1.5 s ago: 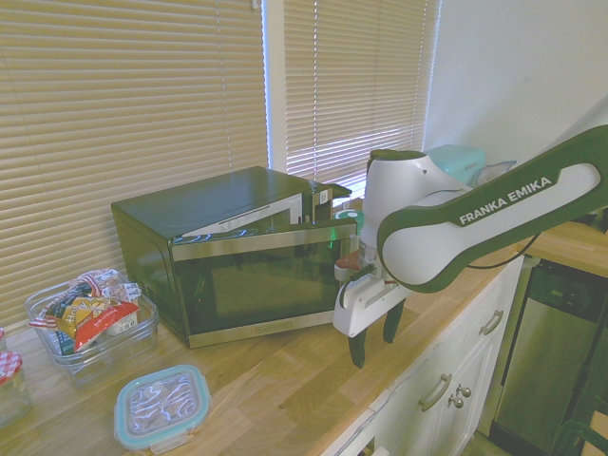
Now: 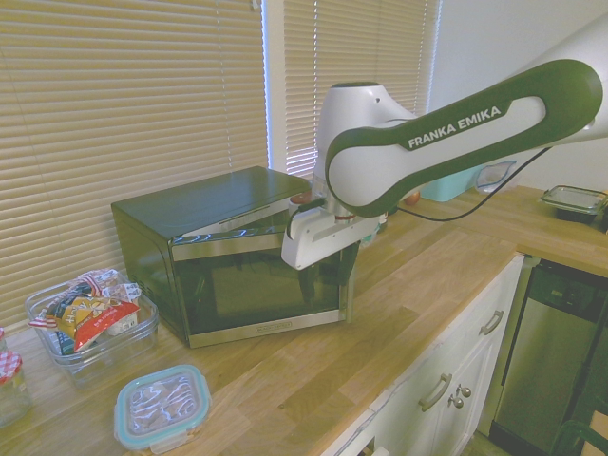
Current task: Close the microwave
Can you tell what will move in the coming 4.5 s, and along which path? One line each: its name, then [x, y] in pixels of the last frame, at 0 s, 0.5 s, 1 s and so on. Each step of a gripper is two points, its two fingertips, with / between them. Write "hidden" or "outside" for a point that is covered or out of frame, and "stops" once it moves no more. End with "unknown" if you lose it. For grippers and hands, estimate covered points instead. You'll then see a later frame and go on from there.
black microwave door: [267, 282] [263, 276] [259, 270] [254, 265] stops
gripper: [340, 279]/[310, 296] [325, 254]/[294, 267] [312, 238]/[282, 248] [301, 228]/[271, 237] [298, 224]/[269, 233] [299, 223]/[270, 232] [297, 222]/[268, 229] [293, 222]/[265, 231] [320, 251]/[292, 262] [357, 283]/[331, 299]

